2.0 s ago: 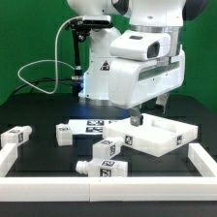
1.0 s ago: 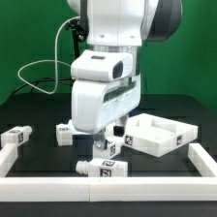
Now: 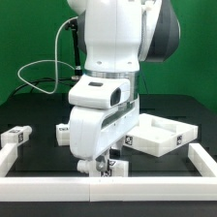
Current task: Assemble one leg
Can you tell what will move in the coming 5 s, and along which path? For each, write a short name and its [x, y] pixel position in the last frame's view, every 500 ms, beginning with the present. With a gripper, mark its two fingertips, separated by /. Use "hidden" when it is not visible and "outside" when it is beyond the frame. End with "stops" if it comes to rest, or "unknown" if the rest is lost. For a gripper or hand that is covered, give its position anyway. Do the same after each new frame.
white table leg with tags: [104, 169] [86, 168] [54, 167] [48, 167] stops
white table leg with tags: [107, 149] [107, 149] [107, 149] [107, 149] [107, 149] [107, 149] [107, 149] [107, 149] [100, 149] [90, 148] [81, 148]
gripper: [102, 171]/[114, 159] [81, 168]/[87, 162] [45, 166]/[52, 160] [43, 163]/[62, 151] [69, 150]/[99, 143] [74, 149]/[111, 147] [86, 144]/[120, 146] [90, 141]/[121, 144] [89, 147]/[119, 150] [95, 149]/[113, 151] [73, 148]/[87, 148]

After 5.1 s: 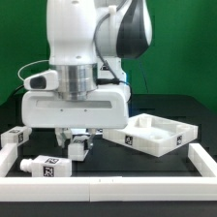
white square tabletop: [151, 134] [151, 134] [151, 134] [151, 134] [151, 134] [151, 134] [151, 134] [150, 134] [148, 123] [151, 118] [156, 131]
gripper: [69, 149]/[83, 149] [66, 152]/[81, 152] [80, 130]/[114, 130] [104, 121]/[137, 119] [122, 125]/[145, 122] [124, 133]/[140, 128] [124, 144]/[140, 137] [130, 142]/[134, 140] [125, 129]/[127, 129] [111, 118]/[114, 118] [106, 123]/[109, 123]

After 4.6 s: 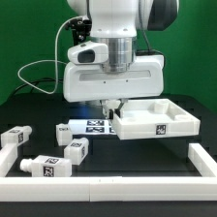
white square tabletop: [152, 118] [157, 134] [162, 149] [164, 153] [160, 158] [159, 163] [160, 163] stops
gripper: [112, 119]/[115, 118] [106, 127]/[108, 127] [112, 152]/[115, 152] [115, 155]/[118, 155] [107, 158]/[110, 159] [111, 163]/[115, 163] [108, 164]/[117, 164] [92, 133]/[125, 133] [93, 123]/[128, 121] [56, 118]/[88, 117] [55, 123]/[85, 121]

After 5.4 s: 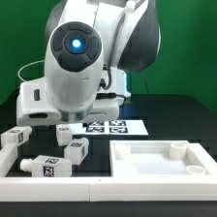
white table leg with tags: [64, 135] [64, 135] [74, 127] [84, 119] [98, 111] [125, 103] [150, 103] [172, 118] [187, 130] [195, 134] [199, 140]
gripper: [51, 127]/[81, 125] [50, 133]/[78, 131] [58, 132]/[70, 132] [81, 111]/[94, 111] [94, 105]/[108, 105] [122, 83]/[138, 82] [149, 102]/[166, 102] [171, 110]/[188, 109] [177, 125]/[194, 125] [191, 127]/[208, 126] [188, 135]/[205, 135]

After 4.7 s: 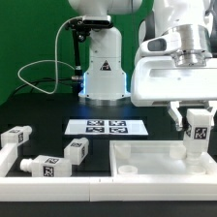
white table leg with tags: [197, 135] [201, 144] [203, 146] [202, 147] [201, 147] [201, 147] [201, 147] [200, 147] [200, 148] [199, 148] [198, 148]
gripper: [187, 129]/[204, 129] [191, 138]/[208, 138] [192, 141]/[209, 140] [189, 142]/[205, 142] [190, 143]/[207, 143] [180, 144]/[215, 144] [179, 138]/outside [183, 141]/outside [192, 141]/[210, 142] [191, 142]/[208, 145] [191, 143]/[200, 146]

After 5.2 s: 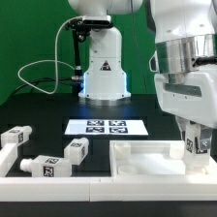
gripper: [191, 143]/[200, 147] [190, 135]/outside [181, 140]/outside [187, 142]/[211, 141] [187, 142]/[205, 143] [189, 141]/[196, 145] [181, 139]/outside [183, 140]/outside [188, 142]/[213, 142] [194, 142]/[209, 144] [197, 142]/[207, 146]

